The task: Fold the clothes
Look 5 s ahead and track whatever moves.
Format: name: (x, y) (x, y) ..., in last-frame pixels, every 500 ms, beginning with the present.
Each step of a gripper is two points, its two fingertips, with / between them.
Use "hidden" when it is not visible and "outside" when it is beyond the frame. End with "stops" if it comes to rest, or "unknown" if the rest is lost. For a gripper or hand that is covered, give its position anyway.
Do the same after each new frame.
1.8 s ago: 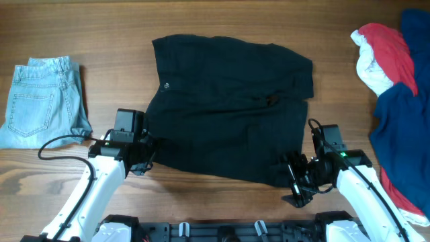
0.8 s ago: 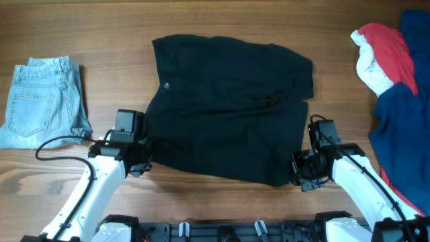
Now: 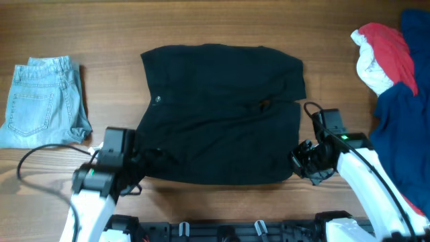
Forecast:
black shorts: (222, 115) (225, 108) (227, 101) (230, 94) (229, 92) (230, 91) (224, 103) (217, 116) (216, 120) (228, 126) (237, 130)
robot's left gripper: (139, 170)/(140, 170) (128, 133)/(128, 133) (139, 77)/(141, 75) (135, 72)/(146, 63) (145, 114)/(167, 103) (157, 107)/(172, 100) (159, 114)/(159, 114) (153, 120)/(153, 120) (160, 106)/(160, 106) (187, 111)/(188, 111) (224, 119)/(240, 120)
robot's right gripper: (293, 169)/(293, 169) (324, 112)/(324, 112) (305, 59)/(305, 59) (289, 44)/(312, 59) (294, 90)/(324, 103) (290, 94)/(320, 106) (252, 101)/(253, 101) (219, 136)/(219, 136) (221, 138)/(222, 138) (264, 129)/(266, 129) (264, 130)/(265, 130)

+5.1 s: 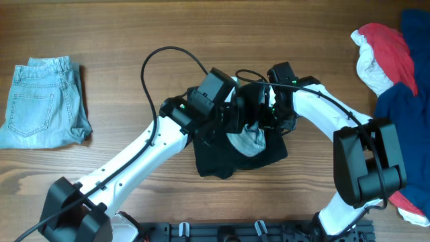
black shorts: (239, 130) (239, 131) (239, 131) (243, 130) (244, 131) (244, 131) (245, 129) (245, 129) (245, 128) (246, 127) (250, 128)
robot's left gripper: (230, 119)/(246, 121) (192, 112)/(205, 111) (195, 128)/(207, 126) (198, 127)/(204, 126) (195, 127)/(208, 125) (195, 127)/(208, 125) (202, 127)/(202, 127) stops
robot's right gripper: (265, 130)/(265, 130) (277, 119)/(283, 119) (238, 150)/(253, 144) (269, 148)/(271, 148) (247, 135)/(251, 134) (238, 129)/(240, 129) (283, 90)/(284, 90) (251, 128)/(259, 125) (251, 146)/(265, 143) (268, 140)/(269, 140) (289, 116)/(290, 116)

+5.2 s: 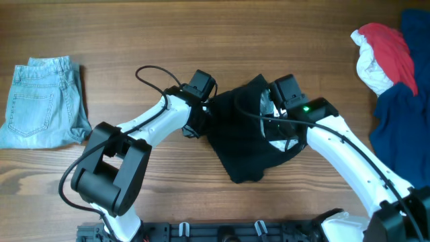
black shorts: (253, 128) (253, 128) (259, 122) (261, 118) (260, 118) (259, 115) (257, 109) (257, 106) (266, 100) (272, 97) (272, 98)
robot's left gripper: (212, 132)/(212, 132) (220, 122)/(229, 120) (225, 126)/(233, 125) (229, 125)/(235, 125) (229, 125)/(235, 125) (229, 125)/(235, 125) (229, 126)/(235, 125) (228, 127)/(234, 126) stops
robot's right gripper: (273, 131)/(277, 130) (260, 137)/(275, 133) (277, 134)/(278, 134) (314, 101)/(314, 101) (290, 125)/(306, 125) (303, 115)/(304, 116) (303, 90)/(304, 90) (302, 83)/(312, 86) (318, 75)/(329, 78) (328, 68)/(346, 66) (310, 88)/(316, 88)

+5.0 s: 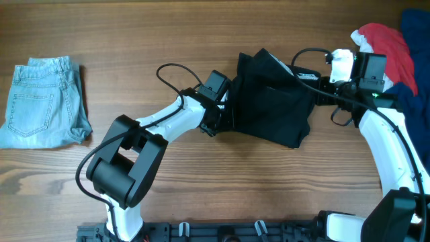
black shorts: (272, 98) (272, 98) (269, 98) (270, 104) (273, 112) (267, 117) (267, 117) (229, 112) (188, 107) (152, 103) (152, 102)
robot's left gripper: (228, 129)/(234, 129) (228, 130)/(234, 129) (216, 124)/(231, 122) (218, 74)/(238, 74) (231, 132)/(231, 132) (202, 117)/(226, 113) (221, 100)/(244, 98) (225, 93)/(225, 93) (114, 80)/(114, 80) (111, 105)/(120, 100) (103, 118)/(122, 105)
robot's right gripper: (313, 86)/(320, 85) (288, 61)/(293, 60) (276, 72)/(292, 74) (292, 95)/(316, 100) (294, 87)/(310, 91) (292, 90)/(312, 92) (291, 93)/(313, 95) (307, 72)/(334, 74) (306, 83)/(333, 85) (305, 87)/(332, 89) (305, 89)/(332, 91)

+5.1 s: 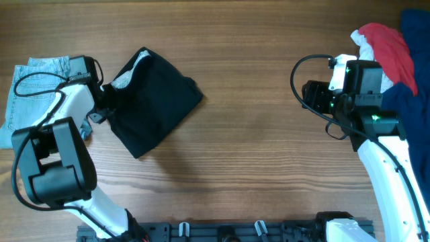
black shorts: (153, 102) (133, 92) (77, 87) (50, 87) (50, 88) (47, 91) (41, 95) stops
robot's left gripper: (109, 114)/(123, 104) (118, 101)/(119, 100) (24, 67)/(25, 66) outside/(7, 80) (20, 44)/(47, 25) (11, 79)/(30, 57) outside (81, 64)/(109, 47) (111, 100)/(152, 99) (96, 137)/(140, 139) (96, 139)/(140, 141)
robot's right gripper: (305, 88)/(332, 91) (305, 88)/(332, 91) (305, 87)/(332, 90) (304, 89)/(332, 92) (304, 93)/(332, 96) (300, 100)/(327, 103) (299, 102)/(327, 105) (294, 99)/(326, 102) (315, 94)/(355, 95) (328, 112)/(369, 117) (329, 116)/(371, 121)

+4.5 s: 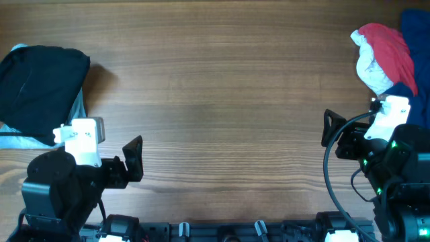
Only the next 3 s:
robot's left gripper: (95, 136)/(140, 137) (96, 139)/(140, 141) (96, 140)/(140, 141) (96, 140)/(140, 141) (96, 140)/(140, 141) (104, 153)/(141, 150) (118, 128)/(153, 130)
robot's right gripper: (328, 112)/(369, 117) (329, 114)/(370, 119) (309, 126)/(350, 116) (290, 131)/(326, 120) stops

